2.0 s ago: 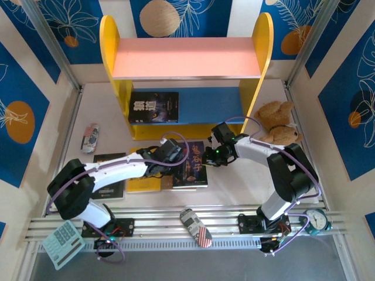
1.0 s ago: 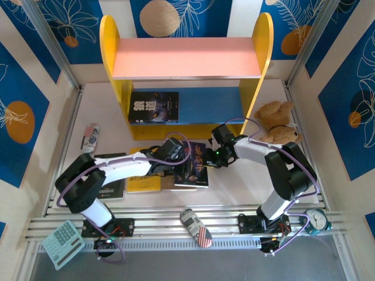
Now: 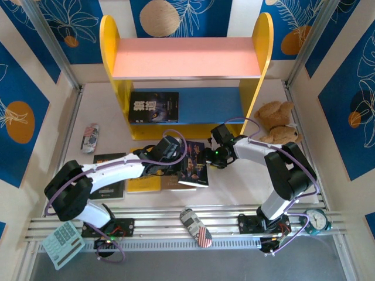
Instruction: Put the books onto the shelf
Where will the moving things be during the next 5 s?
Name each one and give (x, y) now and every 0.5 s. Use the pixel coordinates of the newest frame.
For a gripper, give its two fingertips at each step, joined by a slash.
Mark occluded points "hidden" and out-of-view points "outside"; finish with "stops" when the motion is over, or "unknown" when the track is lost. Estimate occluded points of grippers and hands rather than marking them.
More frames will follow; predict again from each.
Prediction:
dark purple book with portrait: (193, 163) (194, 162) (191, 161) (185, 156) (177, 137) (176, 118) (175, 113) (176, 113) (176, 113) (177, 115) (178, 118)
robot's left gripper: (178, 163)/(186, 163) (181, 162)/(184, 162) (183, 161)/(185, 162) (173, 157)/(175, 158) (166, 140)/(168, 140) (166, 125)/(168, 124) (166, 121)/(168, 121) (167, 120)/(168, 119) (168, 123)/(170, 122) (167, 124)/(169, 123) (163, 128)/(170, 124)
robot's right gripper: (199, 163)/(210, 165) (199, 163)/(210, 165) (200, 162)/(211, 165) (210, 157)/(222, 161) (214, 148)/(225, 154) (204, 142)/(215, 149) (193, 135)/(202, 144) (184, 131)/(191, 142) (183, 128)/(185, 138) (188, 129)/(189, 133) (191, 128)/(192, 130)

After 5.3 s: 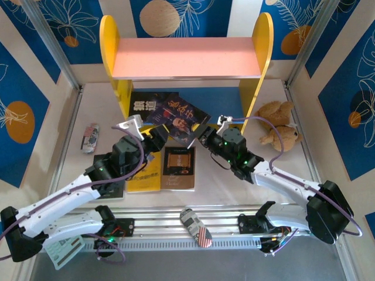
dark purple book with portrait: (179, 119) (179, 115) (171, 111) (165, 108) (159, 105) (156, 103) (155, 102) (153, 103) stops
robot's left gripper: (153, 129)/(164, 126) (136, 140)/(150, 139) (130, 143)/(145, 142) (123, 145)/(138, 144) (118, 146)/(134, 145) (117, 147)/(132, 145) (116, 148)/(132, 146) (116, 148)/(132, 146) (115, 148)/(131, 146) (116, 148)/(132, 146) (124, 143)/(141, 140)
robot's right gripper: (194, 127)/(195, 128) (196, 119)/(197, 120) (187, 111)/(188, 111) (183, 107)/(184, 107) (177, 103)/(178, 103) (175, 101)/(175, 101) (172, 99)/(173, 100) (171, 100)/(173, 101) (171, 100)/(175, 102) (173, 101)/(180, 104) (173, 103)/(180, 104)

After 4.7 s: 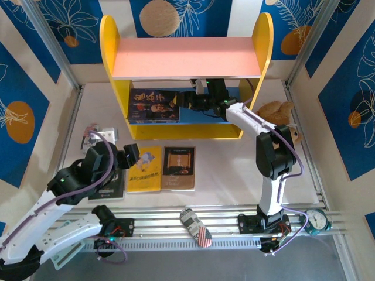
robot's left gripper: (118, 147)/(135, 145) (129, 139)/(146, 136) (135, 131)/(150, 128) (136, 126)/(151, 123) (137, 124)/(151, 121) (138, 122)/(152, 119) (138, 122)/(152, 119) stops

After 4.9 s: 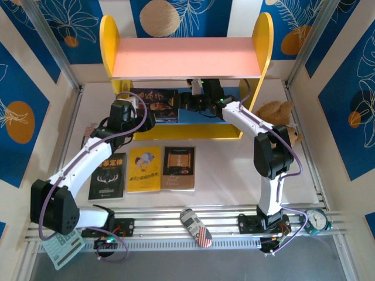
robot's left gripper: (138, 120)/(152, 117) (133, 118)/(148, 115) (129, 118)/(144, 115) (131, 122)/(146, 119) (133, 120)/(148, 117) (134, 120)/(148, 117) (134, 119)/(148, 117) (134, 119)/(148, 117) (134, 119)/(148, 117) (132, 119)/(147, 116) (127, 115)/(143, 113)
robot's right gripper: (172, 103)/(179, 104) (176, 107)/(183, 109) (172, 115)/(179, 116) (173, 115)/(180, 116) (173, 115)/(180, 116) stops

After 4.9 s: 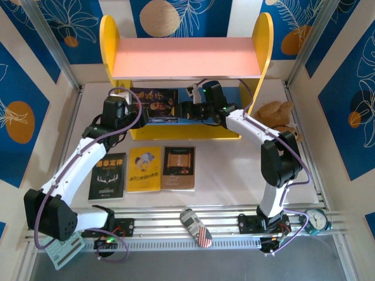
robot's left gripper: (128, 115)/(143, 113) (126, 116)/(142, 114) (126, 116)/(142, 114) (126, 118)/(142, 115) (126, 118)/(142, 116) (125, 119)/(141, 116) (124, 120)/(140, 118) (123, 135)/(138, 133) (138, 165)/(151, 162) (149, 169)/(162, 168) (153, 169)/(166, 167)
robot's right gripper: (173, 112)/(179, 113) (173, 114)/(180, 115) (172, 116)/(179, 117) (174, 117)/(181, 118) (172, 118)/(179, 119) (172, 118)/(178, 119) (172, 118)/(179, 119) (185, 121)/(193, 121) (194, 160)/(202, 160) (190, 170)/(199, 170) (188, 168)/(195, 168)

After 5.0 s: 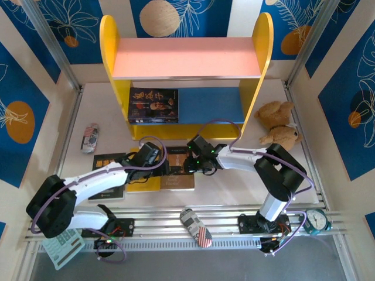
brown book: (178, 168) (178, 168) (187, 168) (186, 168) (183, 168) (178, 167) (173, 166) (170, 167) (167, 169) stops
robot's left gripper: (153, 169)/(166, 167) (159, 168)/(171, 167) (162, 167)/(175, 167) (165, 169)/(177, 169) (167, 169)/(179, 169) (164, 168)/(177, 168) (159, 167)/(172, 166) (147, 171)/(162, 170) (148, 173)/(162, 172) (150, 172)/(164, 170) (151, 169)/(162, 168)
robot's right gripper: (188, 168)/(195, 168) (194, 166)/(199, 166) (202, 166)/(208, 166) (199, 170)/(208, 169) (196, 169)/(198, 169) (193, 166)/(195, 166) (188, 165)/(188, 165) (182, 167)/(183, 167) (181, 168)/(182, 168) (179, 169)/(180, 169) (177, 169)/(179, 169)

